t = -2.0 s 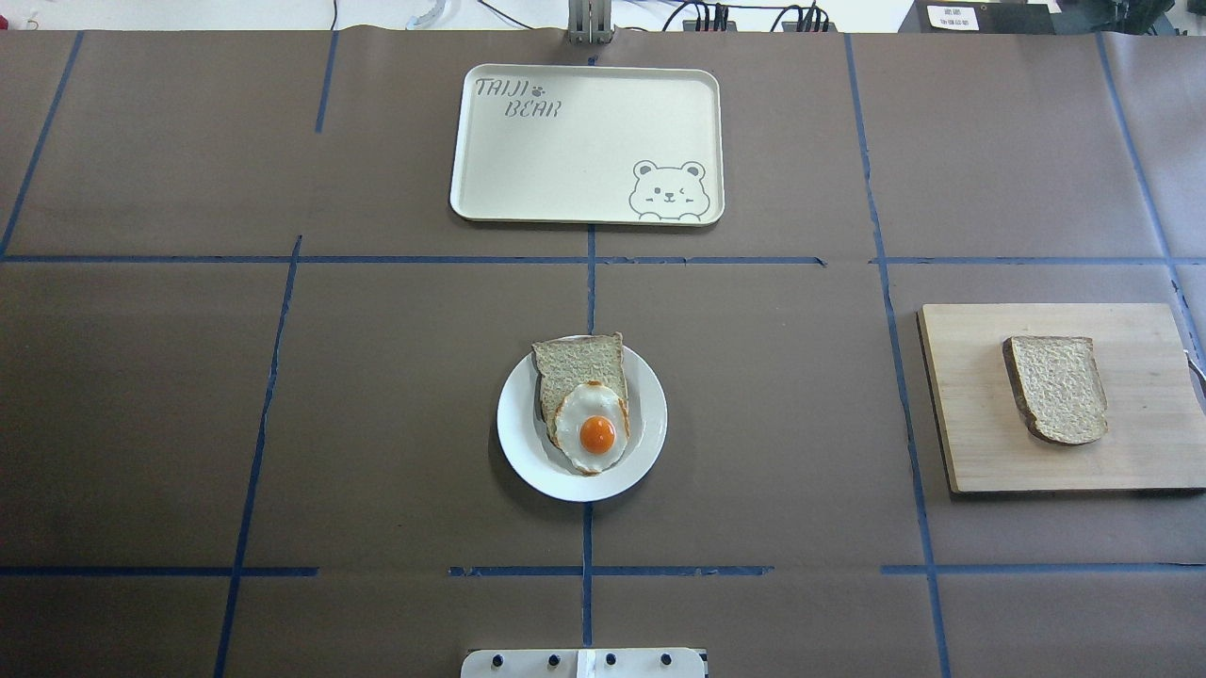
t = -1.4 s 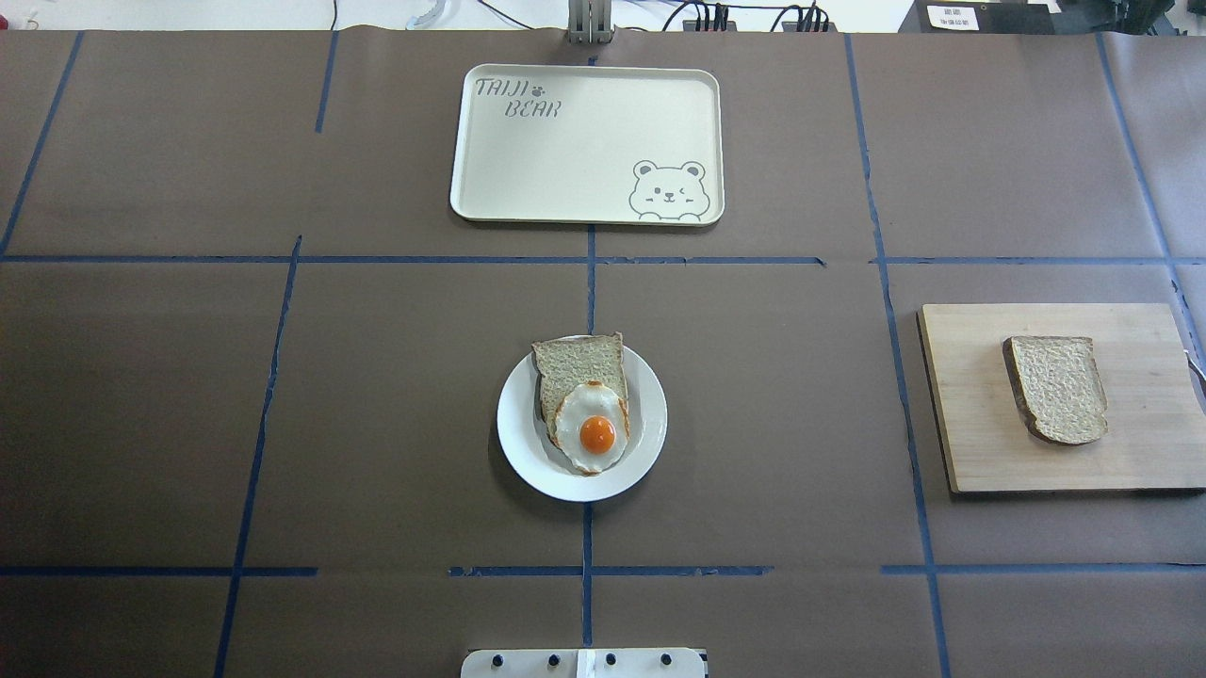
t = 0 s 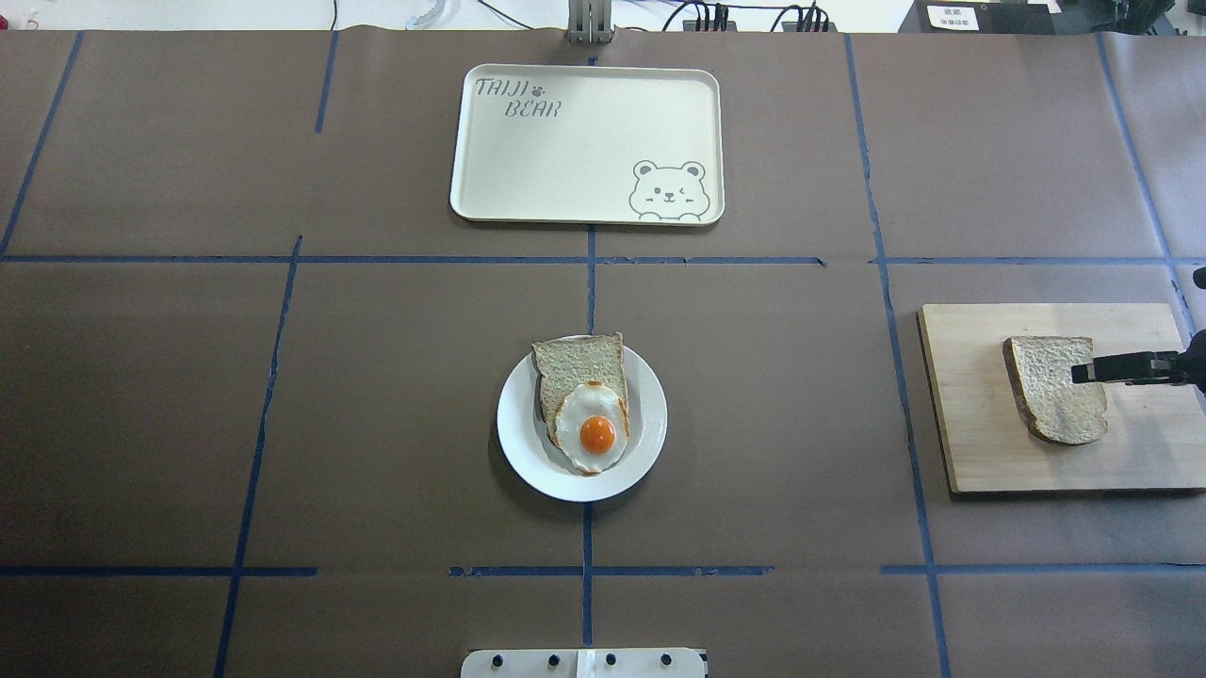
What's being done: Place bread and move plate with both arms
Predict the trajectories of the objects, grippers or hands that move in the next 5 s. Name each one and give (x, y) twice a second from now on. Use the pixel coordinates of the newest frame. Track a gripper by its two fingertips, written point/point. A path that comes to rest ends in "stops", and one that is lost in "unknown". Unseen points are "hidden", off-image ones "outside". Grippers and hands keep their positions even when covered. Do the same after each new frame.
plain bread slice: (1055, 390) (1054, 390) (1047, 390) (1027, 382) (999, 365) (917, 318) (747, 269) (642, 312) (576, 372) (574, 389) (573, 395)
robot's right gripper: (1075, 376)/(1123, 377) (1060, 391)/(1107, 391) (1063, 393)/(1091, 393) (1072, 393)/(1076, 393) (1064, 383)/(1067, 383) (968, 306)/(970, 307) (792, 266)/(794, 267) (641, 338)/(643, 339) (613, 369)/(615, 369) (605, 388)/(611, 388) (622, 369)/(663, 370)

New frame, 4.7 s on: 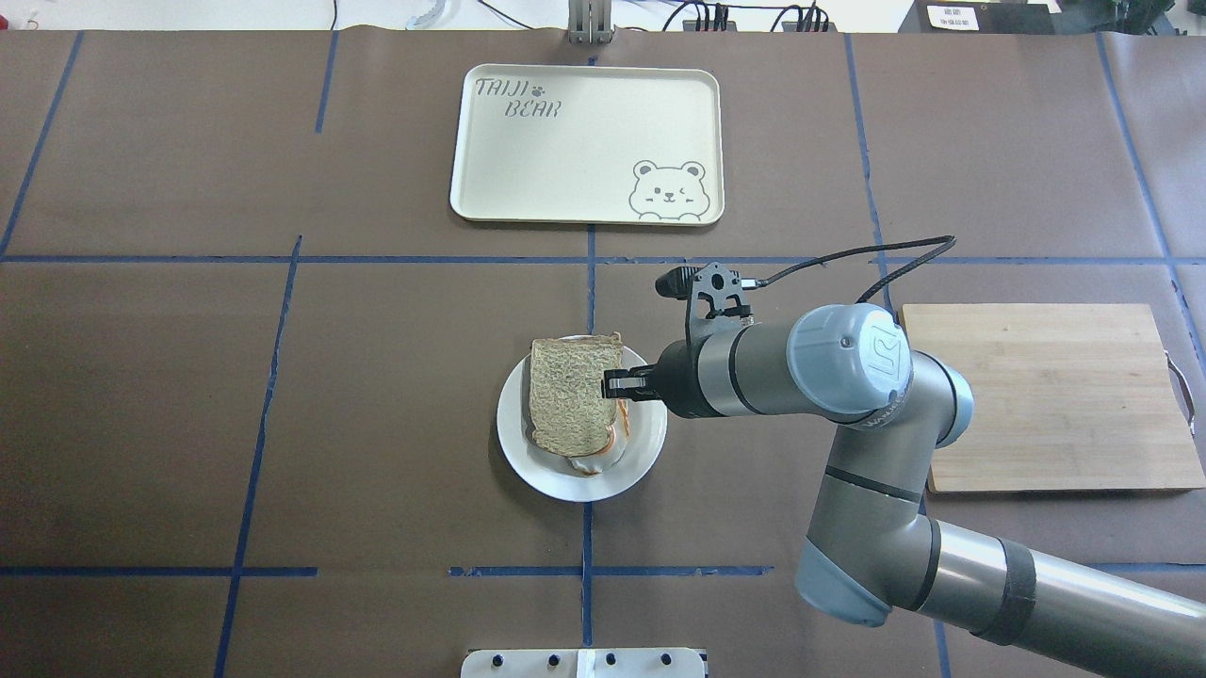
robot's left gripper: outside outside outside outside outside (149, 292)/(202, 293) (371, 372)/(419, 355) (480, 423)/(523, 400) (502, 423)/(527, 408) (513, 421)/(530, 411) (525, 415)/(530, 413)
robot's right gripper: (606, 388)/(622, 388) (653, 342)/(708, 346) (822, 251)/(889, 249) (1097, 253)/(1167, 224) outside outside stops

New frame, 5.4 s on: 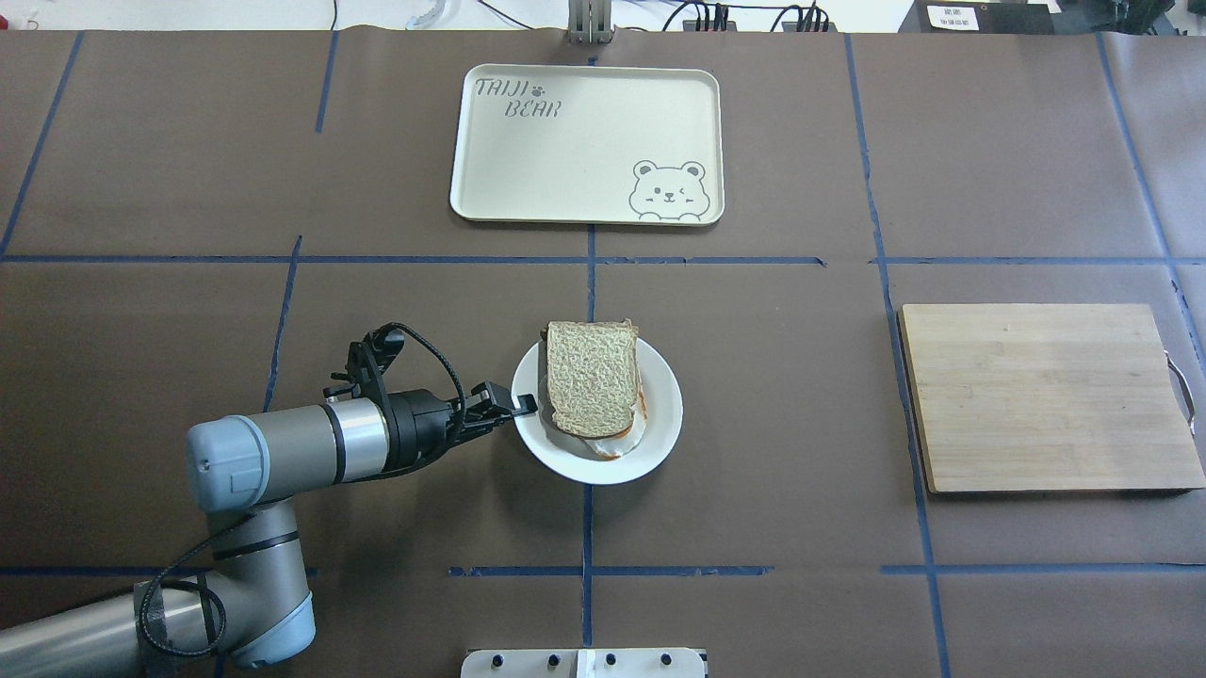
plain bread slice: (592, 379) (593, 262) (588, 126) (580, 106) (576, 115) stops
white round plate: (597, 405) (606, 290) (605, 150) (596, 128) (590, 136) stops
bread slice with fried egg: (596, 386) (600, 273) (595, 137) (588, 117) (583, 124) stops
robot's left gripper: (534, 402)/(535, 400) (542, 299)/(544, 297) (551, 172)/(552, 170) (546, 147)/(547, 145) (535, 167)/(554, 131) (475, 179)/(516, 136) (323, 187)/(389, 176) (33, 165)/(118, 197) outside outside outside

